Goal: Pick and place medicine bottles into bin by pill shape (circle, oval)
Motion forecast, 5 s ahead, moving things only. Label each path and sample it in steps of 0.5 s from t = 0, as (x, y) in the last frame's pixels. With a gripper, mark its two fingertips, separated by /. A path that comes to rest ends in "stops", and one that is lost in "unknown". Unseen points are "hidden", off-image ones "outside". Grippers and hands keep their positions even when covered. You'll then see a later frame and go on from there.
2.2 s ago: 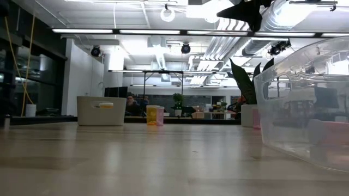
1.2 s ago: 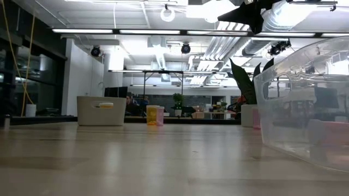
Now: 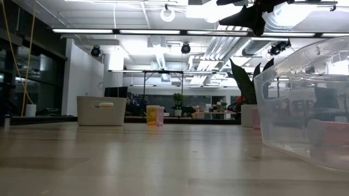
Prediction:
orange pill bottle: hidden (4, 29) (65, 54) (90, 88) (93, 101) (96, 108) (99, 113) stops
robot's left gripper: outside outside (84, 42)/(85, 39) (91, 79)/(94, 80) (96, 99)/(98, 100) (96, 101)/(99, 103) (103, 90)/(107, 90) (129, 36)/(136, 24) outside outside outside
robot's right gripper: (216, 5)/(219, 23) (216, 5)/(219, 23) (216, 7)/(219, 24) (216, 8)/(219, 25) (216, 8)/(219, 25) (216, 8)/(219, 25) (216, 8)/(219, 25) (216, 7)/(219, 25) outside/(215, 11) stops

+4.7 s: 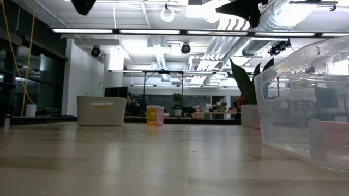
light pink pill bottle: hidden hidden hidden hidden hidden hidden hidden (170, 39) (176, 41) (179, 35) (197, 33)
robot's left gripper: outside outside outside outside outside outside outside (172, 23)/(173, 18) (175, 25)/(176, 19) (179, 20)/(180, 13) (178, 20)/(180, 9)
robot's right gripper: outside/(215, 10) outside/(215, 13) outside/(216, 15) outside/(216, 15) outside/(216, 15) outside/(216, 16) (208, 1)/(207, 20) (176, 33)/(180, 43) (169, 35)/(175, 43) (171, 38)/(174, 43) (177, 44)/(179, 46)

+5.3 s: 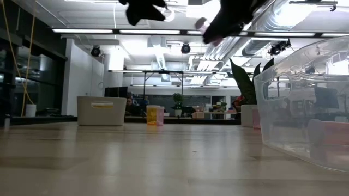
dark pink pill bottle: (258, 118) (258, 118) (258, 118) (258, 118) (258, 118) (258, 118) (258, 118) (258, 118) (251, 94) (258, 8) hidden
robot's left gripper: (164, 9)/outside outside outside outside outside outside outside outside outside outside outside
robot's right gripper: (203, 39)/(204, 42) (342, 11)/(322, 30) outside (258, 31)/(257, 41) (249, 70)/(258, 75) (250, 94)/(262, 98) (248, 109)/(265, 111) (250, 113)/(261, 114) (246, 94)/(251, 96) outside outside

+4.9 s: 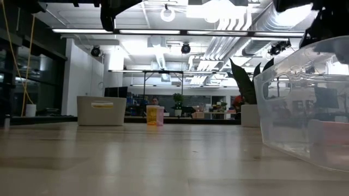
dark pink pill bottle: hidden hidden (340, 123) (339, 134) stops
light pink pill bottle: (159, 116) (159, 116) (159, 116) (159, 116) (159, 116) (159, 116) (159, 116) (159, 116) (158, 116) (158, 116) (138, 119)
robot's left gripper: outside outside outside outside (154, 33)/(159, 25) (166, 78)/(165, 79) (164, 94)/(160, 96) (164, 100)/(160, 102) (162, 101)/(160, 103) (163, 101)/(161, 103) (166, 87)/(165, 89)
robot's right gripper: outside outside (255, 1)/(255, 22) outside/(219, 7) outside/(211, 20) outside/(209, 14) outside/(209, 15) stops

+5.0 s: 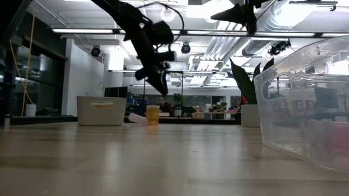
light pink pill bottle: (138, 119) (135, 121) (135, 121) (134, 121) (134, 121) (136, 114) (140, 98) (144, 82) (157, 89) (174, 112) (185, 126)
robot's left gripper: (166, 87)/(165, 89) (156, 77)/(157, 77) (140, 100)/(139, 100) (135, 111)/(131, 111) (136, 114)/(132, 115) (137, 114)/(135, 115) (137, 110)/(136, 110) (143, 84)/(142, 84) (157, 49)/(156, 48) (162, 41)/(161, 40) (144, 8)/(144, 7)
robot's right gripper: outside/(210, 17) outside/(210, 19) outside/(210, 20) (205, 0)/(211, 21) (205, 1)/(211, 21) (205, 1)/(211, 21) (206, 2)/(211, 22) (205, 2)/(211, 22) (192, 12)/(199, 27) (179, 43)/(187, 52) (193, 77)/(194, 82)

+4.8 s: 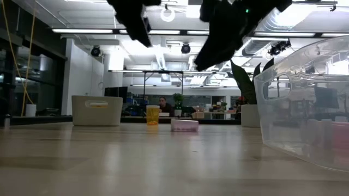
light pink pill bottle: (185, 126) (185, 126) (184, 126) (190, 102) (252, 52) (329, 28) hidden hidden hidden hidden hidden
robot's left gripper: (148, 37)/(147, 35) outside outside outside outside outside outside outside outside (145, 39)/(151, 30) (155, 85)/(166, 79)
robot's right gripper: (194, 64)/(197, 70) (192, 106)/(192, 108) (190, 131)/(190, 129) (193, 113)/(194, 113) (243, 40)/(241, 46) outside outside (239, 12)/(238, 34) outside/(182, 6) outside/(193, 1) outside/(195, 7)

